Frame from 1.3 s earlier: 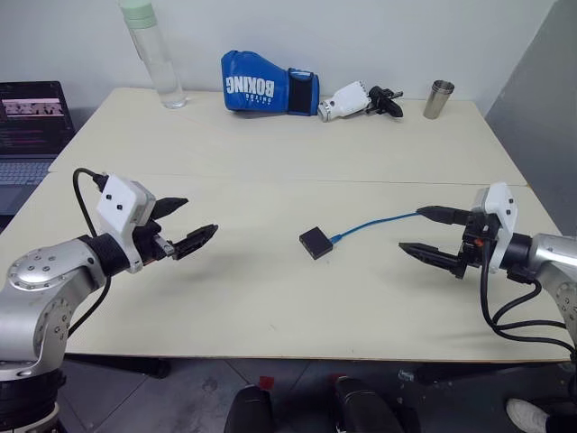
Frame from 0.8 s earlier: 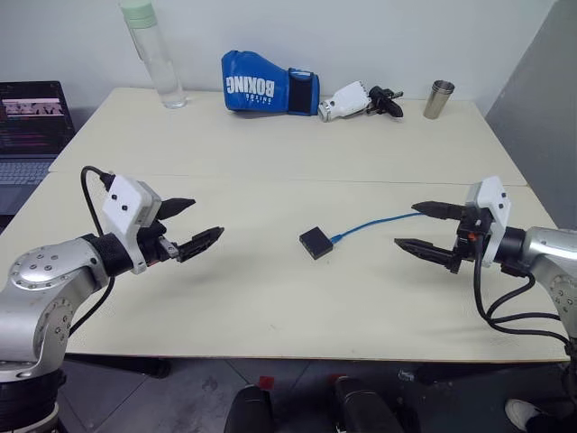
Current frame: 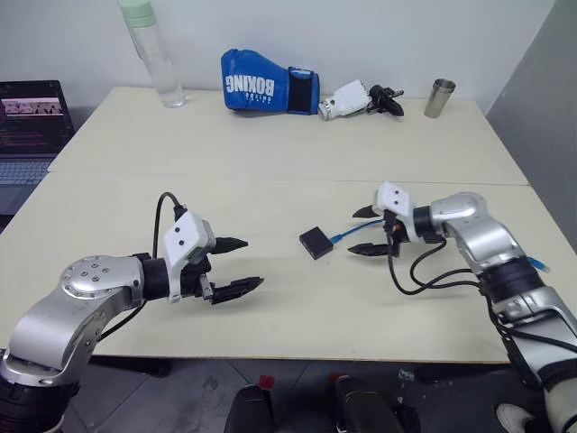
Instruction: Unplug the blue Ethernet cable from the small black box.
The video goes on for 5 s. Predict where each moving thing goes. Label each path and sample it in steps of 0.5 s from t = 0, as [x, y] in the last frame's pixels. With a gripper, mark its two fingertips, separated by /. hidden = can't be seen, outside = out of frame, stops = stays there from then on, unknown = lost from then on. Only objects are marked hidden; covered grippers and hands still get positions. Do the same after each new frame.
small black box: [316, 243] [316, 241] [314, 234] [298, 216] [281, 213] [274, 216] [273, 216] [277, 223] [289, 232] [293, 235] [293, 237]
blue Ethernet cable: [441, 218] [440, 220] [439, 221] [427, 219] [411, 220] [405, 221] [405, 222] [408, 230] [417, 234] stops
left gripper: [248, 244]/[264, 280] [259, 249]/[273, 286] [265, 250]/[278, 286] [260, 228]/[275, 252] [268, 213]/[281, 226] [276, 215]/[282, 221] [275, 217]/[281, 222] [279, 225]/[283, 229] [291, 233]/[293, 239] [295, 236]/[296, 243] [295, 238]/[296, 244]
right gripper: [352, 216]/[347, 249] [345, 230]/[343, 248] [340, 237]/[340, 243] [328, 219]/[327, 223] [313, 211]/[313, 216] [307, 212]/[308, 217] [306, 208]/[307, 217] [315, 209]/[314, 236] [309, 218]/[306, 247] [307, 229]/[304, 256] [307, 235]/[306, 259]

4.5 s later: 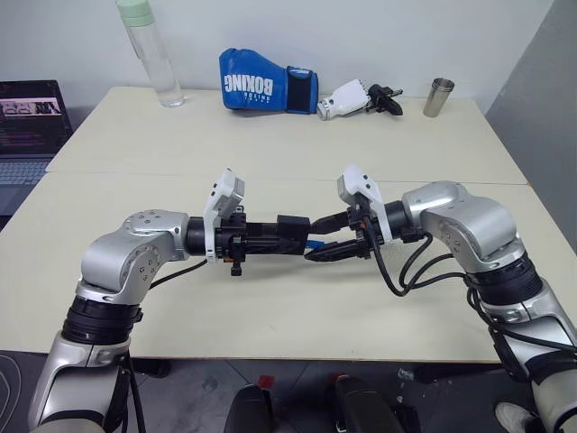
small black box: [293, 235] [293, 237] [292, 239] [280, 235] [268, 231] [257, 225] [234, 210] [217, 203] [217, 209] stops
blue Ethernet cable: [421, 234] [421, 234] [420, 232] [440, 228] [460, 225] [472, 225] stops
left gripper: [295, 236]/[296, 243] [295, 238]/[296, 244] [294, 240]/[295, 246] [283, 236]/[284, 242] [272, 232]/[274, 239] [261, 227]/[264, 233] [237, 210]/[243, 217] [218, 201]/[228, 210] [212, 205]/[234, 215] [197, 206]/[228, 222] [179, 204]/[208, 229]
right gripper: [307, 229]/[304, 256] [307, 235]/[306, 259] [307, 241]/[304, 255] [326, 235]/[323, 246] [345, 228]/[343, 236] [351, 221]/[348, 229] [327, 207]/[319, 228] [311, 203]/[300, 232] [313, 206]/[302, 235] [327, 209]/[316, 238] [362, 214]/[350, 244]

